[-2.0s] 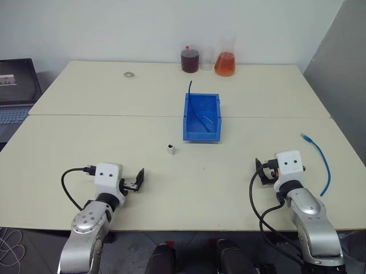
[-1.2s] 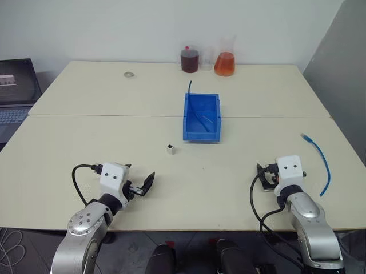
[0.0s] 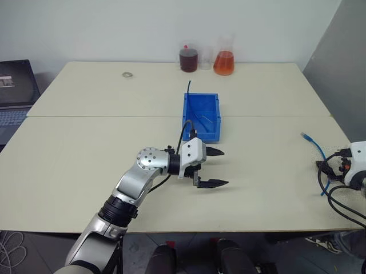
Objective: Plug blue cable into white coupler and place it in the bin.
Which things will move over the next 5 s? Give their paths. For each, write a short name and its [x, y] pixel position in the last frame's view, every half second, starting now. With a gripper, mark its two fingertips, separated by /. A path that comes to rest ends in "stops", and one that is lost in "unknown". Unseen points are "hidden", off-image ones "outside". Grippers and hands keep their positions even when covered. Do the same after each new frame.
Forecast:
blue network cable: [324, 160] [324, 160] [324, 160] [300, 167] [244, 174] [223, 180] [222, 182] [222, 182] [224, 184] [225, 186] [220, 170]
left gripper: [225, 154]/[229, 182] [218, 156]/[224, 184] [216, 157]/[222, 184] [193, 158]/[204, 182] [162, 163]/[181, 181] [148, 186]/[169, 201] [154, 186]/[173, 203] [171, 170]/[180, 194] [178, 177]/[184, 192] [186, 184]/[187, 191] [185, 168]/[185, 172]
right gripper: [315, 162]/[337, 152] [306, 150]/[327, 149] [313, 150]/[316, 148] [284, 158]/[285, 156] [225, 167]/[226, 164] [204, 179]/[205, 176] [202, 188]/[202, 175] [224, 188]/[225, 164] [226, 188]/[229, 164] [228, 188]/[233, 165] [230, 183]/[236, 162]

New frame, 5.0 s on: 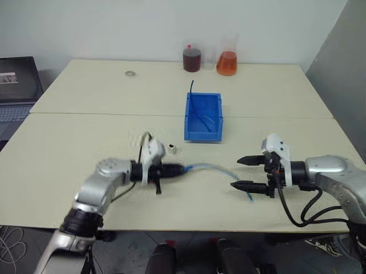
blue network cable: [220, 170] [264, 111] [269, 107] [266, 107] [265, 107] [274, 104] [273, 106] [272, 107] [271, 108] [272, 108] [265, 113]
white coupler: [171, 150] hidden hidden hidden hidden [171, 150] [171, 150] [171, 150] [171, 149] [173, 149] [183, 160]
left gripper: [185, 168]/[185, 172] [208, 127]/[210, 131] [212, 125]/[215, 128] [211, 127]/[213, 131] [210, 127]/[216, 132] [174, 144]/[188, 159] [172, 144]/[188, 157] [170, 143]/[188, 154] [169, 143]/[184, 152] [171, 148]/[179, 152] [182, 159]/[188, 166]
right gripper: [230, 183]/[236, 162] [214, 142]/[222, 130] [215, 123]/[217, 120] [214, 123]/[216, 120] [213, 124]/[215, 122] [223, 125]/[225, 123] [222, 127]/[224, 124] [222, 128]/[223, 126] [222, 129]/[224, 126] [223, 129]/[225, 126] [218, 137]/[220, 134]

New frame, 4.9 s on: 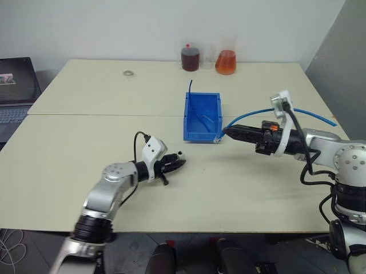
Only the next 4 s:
blue network cable: [271, 110] [243, 129] [232, 141] [229, 144] [230, 145] [227, 146] [226, 146] [239, 95] [232, 92]
white coupler: [181, 156] [192, 179] [194, 179] [195, 179] [195, 180] [195, 180] [194, 181] [194, 130] [200, 125]
left gripper: [180, 155]/[186, 160] [193, 178]/[196, 186] [195, 177]/[198, 186] [196, 178]/[199, 186] [196, 179]/[199, 187] [195, 179]/[198, 187] [193, 178]/[196, 189] [175, 146]/[187, 164] [167, 126]/[186, 142]
right gripper: [222, 131]/[224, 128] [203, 160]/[204, 156] [196, 170]/[197, 166] [194, 173]/[195, 169] [196, 175]/[197, 171] [194, 176]/[195, 172] [194, 174]/[195, 170] [199, 120]/[200, 117] [202, 109]/[203, 106]

